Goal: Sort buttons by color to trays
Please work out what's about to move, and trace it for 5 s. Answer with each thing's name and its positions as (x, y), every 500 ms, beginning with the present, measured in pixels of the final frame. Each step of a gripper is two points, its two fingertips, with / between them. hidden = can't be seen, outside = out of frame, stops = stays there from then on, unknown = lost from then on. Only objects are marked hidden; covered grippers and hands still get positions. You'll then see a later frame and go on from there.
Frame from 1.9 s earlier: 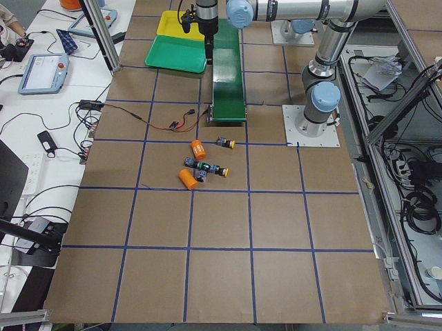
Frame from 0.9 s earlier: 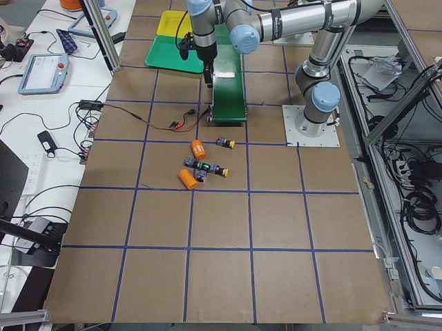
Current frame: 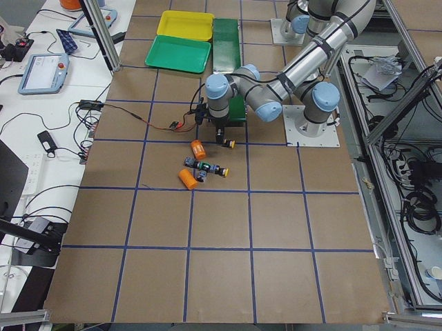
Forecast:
yellow push button: (225, 143) (225, 143) (225, 143) (224, 139) (222, 130) (220, 106) (224, 102) (227, 98) hidden hidden hidden
robot's left gripper: (221, 143)/(223, 126) (221, 144)/(225, 129) (221, 147)/(225, 132) (221, 145)/(223, 139) (217, 138)/(218, 132) (214, 105)/(218, 100) (218, 89)/(224, 87) (223, 92)/(229, 90) (216, 93)/(232, 89) (198, 108)/(215, 101) (181, 132)/(198, 124)

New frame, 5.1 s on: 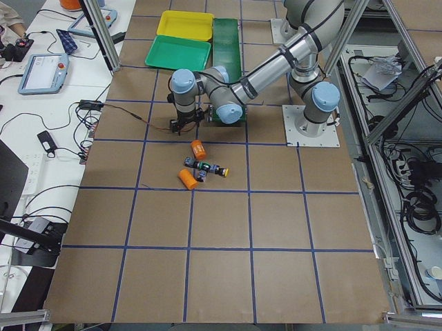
yellow push button: hidden hidden (226, 83) (225, 80) (225, 78) hidden hidden hidden hidden (226, 66) (225, 64)
orange cylinder with white lettering: (198, 149) (198, 149) (200, 145) (207, 128) (213, 111) (224, 95) (227, 93) hidden hidden hidden (226, 84)
robot's left gripper: (180, 135)/(197, 127) (188, 152)/(204, 144) (191, 154)/(205, 147) (197, 145)/(207, 141) (209, 113)/(219, 111) (222, 96)/(231, 95) (222, 94)/(235, 93) (210, 102)/(228, 99) (195, 126)/(212, 119) (176, 147)/(192, 137) (176, 163)/(191, 152)
robot's right gripper: outside outside outside outside (222, 4)/outside (223, 8)/(235, 2) stops

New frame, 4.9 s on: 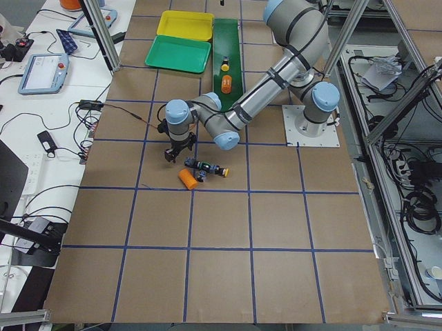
yellow push button: (225, 64) (225, 62) (225, 60) (225, 58) hidden hidden hidden hidden hidden (224, 45) (224, 43)
orange cylinder with white lettering: (227, 84) (226, 82) (226, 79) (226, 77) (226, 74) (226, 72) hidden (226, 67) (226, 65) (225, 63) (225, 60)
green push button: (193, 163) (195, 157) (196, 150) (199, 141) (213, 111) (223, 93) (226, 95) (227, 94) hidden hidden hidden
robot's left gripper: (175, 162)/(190, 150) (184, 167)/(195, 157) (189, 166)/(195, 160) (194, 140)/(201, 136) (211, 106)/(219, 103) (221, 91)/(229, 90) (221, 94)/(232, 94) (210, 105)/(228, 100) (199, 122)/(217, 115) (177, 151)/(195, 141) (182, 181)/(197, 169)
robot's right gripper: (223, 7)/(234, 1) (223, 7)/(234, 2) (223, 8)/(234, 2) (223, 8)/(234, 2) (224, 8)/(235, 2) (225, 9)/(236, 3) (224, 10)/(235, 4) (225, 15)/(237, 9) (222, 22)/(235, 18) (220, 27)/(233, 23) (219, 30)/(232, 26)

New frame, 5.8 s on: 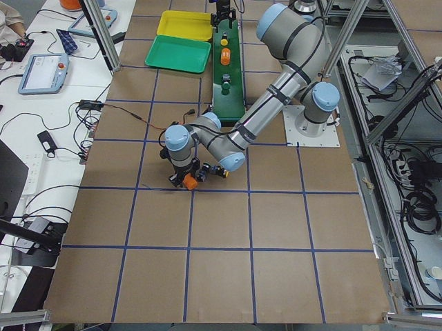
yellow push button: (224, 39) (224, 37) (224, 35) (222, 32) (210, 31) (198, 29) (189, 28) stops
orange cylinder with white lettering: (225, 57) (225, 54) (225, 52) (225, 50) hidden hidden hidden hidden hidden hidden (224, 35)
green push button: (226, 81) (226, 78) (226, 76) (226, 73) hidden hidden hidden hidden hidden hidden (225, 58)
plain orange cylinder: (188, 179) (188, 177) (187, 176) (189, 171) (203, 141) (218, 110) (229, 87) (226, 89) (224, 89) (226, 85) (227, 81)
robot's left gripper: (181, 186)/(193, 176) (181, 187)/(191, 179) (182, 187)/(191, 180) (184, 175)/(192, 169) (187, 132)/(197, 128) (209, 97)/(219, 95) (229, 90)/(238, 89) (225, 93)/(240, 91) (217, 103)/(235, 99) (208, 126)/(227, 122) (196, 149)/(215, 151)
robot's right gripper: (218, 34)/(230, 30) (218, 37)/(230, 33) (220, 36)/(225, 35) (218, 30)/(222, 29) (206, 15)/(210, 13) (189, 14)/(194, 12) (185, 19)/(193, 15) (195, 6)/(206, 0) outside (214, 12)/(227, 8) (216, 19)/(229, 16)

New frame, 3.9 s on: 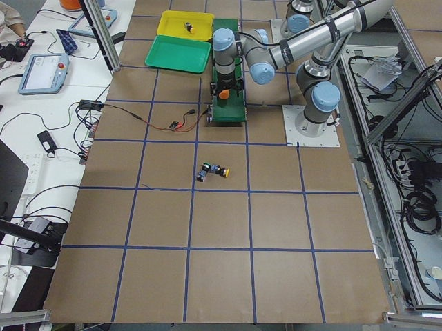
orange cylinder with white lettering: hidden hidden (224, 35) (224, 33) (224, 32) (224, 31) (224, 30) hidden hidden hidden (224, 20)
green push button: hidden hidden (225, 58) (225, 56) (225, 53) (225, 51) (224, 49) hidden hidden hidden (190, 42)
plain orange cylinder: (224, 90) (225, 86) (227, 81) (227, 80) (227, 80) (227, 78) (227, 75) (227, 73) (227, 71) (227, 69) (227, 66)
green push button: (204, 172) (204, 172) (204, 172) (204, 172) (204, 172) (204, 162) (205, 146) (212, 109) (216, 90) hidden hidden
robot's left gripper: (219, 100)/(237, 96) (210, 121)/(228, 116) (199, 146)/(218, 147) (189, 161)/(206, 168) (192, 172)/(208, 178) (197, 174)/(204, 177) (200, 150)/(206, 152) (205, 109)/(212, 109) (219, 99)/(226, 98) (220, 101)/(232, 100) (214, 122)/(232, 116)
robot's right gripper: outside (213, 10)/(226, 6) (215, 18)/(229, 15) (216, 29)/(230, 25) (216, 39)/(230, 36) (218, 44)/(232, 40) (217, 47)/(231, 43) (218, 48)/(227, 46) (214, 43)/(220, 42) (199, 36)/(205, 36) (188, 40)/(194, 40)

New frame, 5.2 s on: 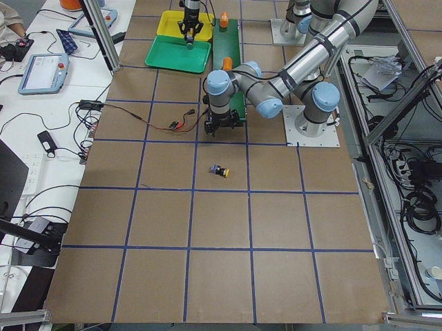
green push button: (190, 42) (194, 47) (194, 50) (195, 52) stops
plain orange cylinder: (227, 66) (227, 64) (227, 61) (227, 59) (227, 57) hidden hidden hidden (227, 48) (226, 46) (226, 44)
green push button: hidden (227, 90) (227, 88) (227, 86) (227, 84) hidden hidden hidden (227, 73) (227, 71) (227, 69)
yellow push button: (220, 170) (220, 170) (219, 169) (219, 166) (219, 159) (221, 135) (223, 110) (225, 101) (226, 100) (227, 98) (227, 96)
robot's left gripper: (214, 136)/(232, 129) (213, 165)/(226, 153) (215, 177)/(226, 164) (218, 173)/(222, 168) (215, 161)/(220, 157) (217, 128)/(223, 126) (219, 106)/(225, 105) (222, 102)/(231, 101) (211, 92)/(229, 87) (207, 71)/(222, 60) (209, 62)/(218, 49)
robot's right gripper: (186, 42)/(193, 41) (190, 47)/(196, 46) (189, 49)/(199, 47) (187, 47)/(200, 43) (188, 42)/(199, 37) (193, 34)/(205, 28) (202, 22)/(215, 18) (205, 23)/(219, 19) (207, 22)/(221, 18) (204, 17)/(219, 13) (205, 18)/(219, 14)

